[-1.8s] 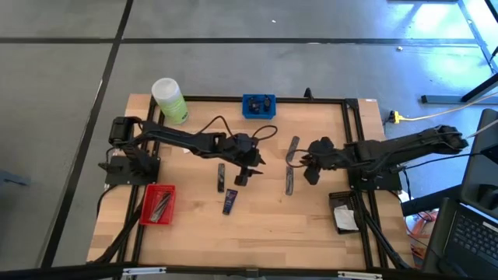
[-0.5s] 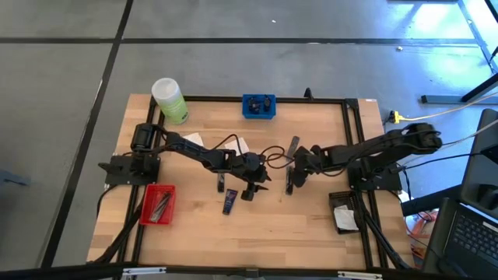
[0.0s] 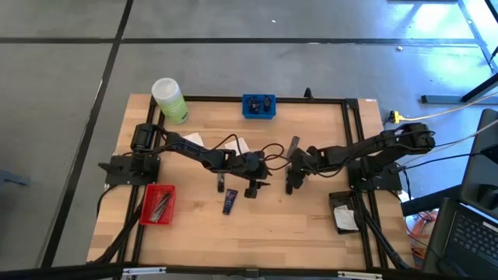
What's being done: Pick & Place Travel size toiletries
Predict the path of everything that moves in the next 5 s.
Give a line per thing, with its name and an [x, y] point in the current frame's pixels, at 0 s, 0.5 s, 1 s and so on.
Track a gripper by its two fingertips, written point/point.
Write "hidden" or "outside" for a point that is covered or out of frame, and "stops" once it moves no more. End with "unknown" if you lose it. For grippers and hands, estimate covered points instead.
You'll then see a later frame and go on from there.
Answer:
robot's right gripper: [291, 171]/[295, 166] [290, 172]/[292, 168] [291, 171]/[291, 171] [292, 172]/[292, 172] [291, 172]/[291, 172] [287, 171]/[289, 167] [287, 171]/[290, 167] [288, 171]/[288, 171] [288, 173]/[288, 173] [285, 175]/[285, 175] [283, 172]/[285, 169]

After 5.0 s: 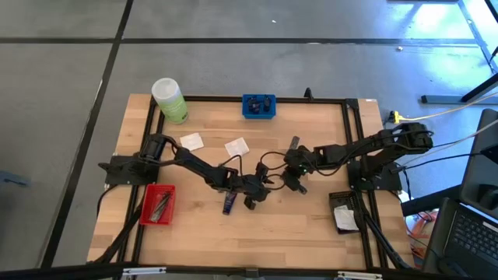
flat grey packet: [295, 183] [294, 183] [294, 184] [294, 186] [294, 187] [294, 187] [293, 187] [293, 188] [291, 189] stops
robot's right gripper: [283, 172]/[285, 169] [283, 174]/[286, 169] [284, 174]/[285, 173] [284, 175]/[284, 175] [283, 176]/[283, 175] [282, 177]/[283, 173] [282, 178]/[284, 173] [282, 179]/[282, 177] [282, 180]/[282, 180] [278, 179]/[278, 179] [278, 180]/[278, 180]

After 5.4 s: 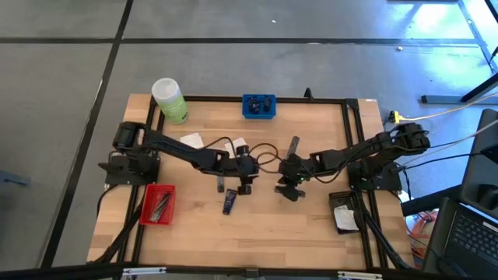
white square sachet: [191, 142] [191, 142] hidden hidden [191, 142] [191, 142] [190, 142] [193, 144] [209, 152] [222, 162] [230, 177]
robot's left gripper: [258, 167]/[258, 175] [237, 158]/[239, 166] [205, 145]/[209, 153] [197, 141]/[200, 147] [197, 144]/[198, 150] [198, 144]/[199, 150] [198, 147]/[199, 149] [198, 147]/[198, 147] [212, 154]/[212, 154] [233, 171]/[233, 171] [233, 184]/[233, 184]
robot's right gripper: [279, 183]/[279, 182] [278, 186]/[278, 186] [277, 186]/[277, 186] [276, 186]/[276, 186] [276, 187]/[276, 187] [276, 187]/[276, 187] [276, 187]/[276, 187] [276, 187]/[276, 187] [269, 185]/[269, 185] [263, 186]/[263, 183] [255, 178]/[255, 171]

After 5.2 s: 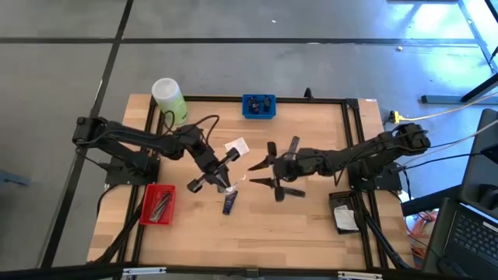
white square sachet: [234, 184] [240, 185] [242, 182] [243, 182] [250, 187] [270, 190] [291, 194] [310, 200] [327, 209] [343, 210] [344, 209]
robot's left gripper: [231, 191]/[231, 192] [235, 193]/[235, 193] [237, 189]/[237, 189] [239, 188]/[239, 188] [244, 183]/[240, 187] [249, 160]/[241, 170] [252, 138]/[250, 148] [250, 127]/[251, 137] stops
robot's right gripper: [249, 180]/[248, 170] [248, 186]/[245, 173] [246, 181]/[245, 172] [246, 176]/[246, 176] [251, 185]/[251, 185] [276, 195]/[276, 195] [301, 203]/[301, 203] [320, 208]/[320, 208] [335, 219]/[335, 219] [356, 219]/[356, 219] [360, 216]/[360, 216]

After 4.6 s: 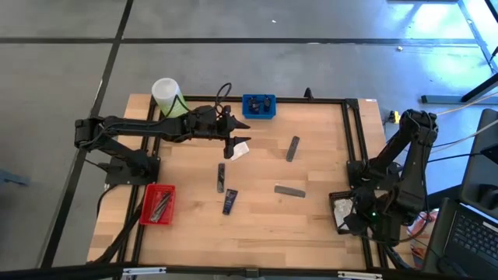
robot's left gripper: [250, 128]/[251, 138] [250, 128]/[251, 138] [250, 128]/[251, 138] [250, 128]/[251, 138] [250, 128]/[251, 138] [250, 128]/[251, 138] [250, 128]/[251, 138] [250, 128]/[251, 138] [246, 139]/[246, 148] [233, 158]/[233, 166] [225, 167]/[224, 175]
robot's right gripper: [358, 219]/[358, 219] [361, 216]/[361, 216] [360, 217]/[360, 217] [350, 218]/[350, 218] [345, 221]/[350, 218] [325, 215]/[332, 209] [301, 189]/[303, 187] [287, 177]/[287, 176] [270, 172]/[270, 172] [267, 170]/[267, 170] [277, 182]/[277, 182]

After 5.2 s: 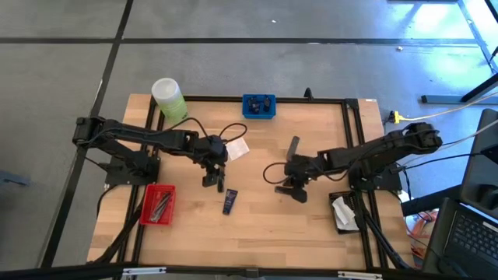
robot's left gripper: [225, 167]/[224, 175] [226, 167]/[225, 175] [226, 167]/[226, 175] [227, 166]/[226, 175] [227, 166]/[226, 175] [227, 166]/[226, 175] [227, 166]/[227, 175] [227, 166]/[227, 175] [230, 166]/[230, 175] [241, 172]/[241, 180] [241, 173]/[241, 181]
robot's right gripper: [283, 185]/[283, 185] [303, 193]/[303, 191] [299, 197]/[301, 190] [298, 200]/[301, 189] [299, 197]/[301, 190] [299, 196]/[300, 196] [299, 199]/[299, 199] stops

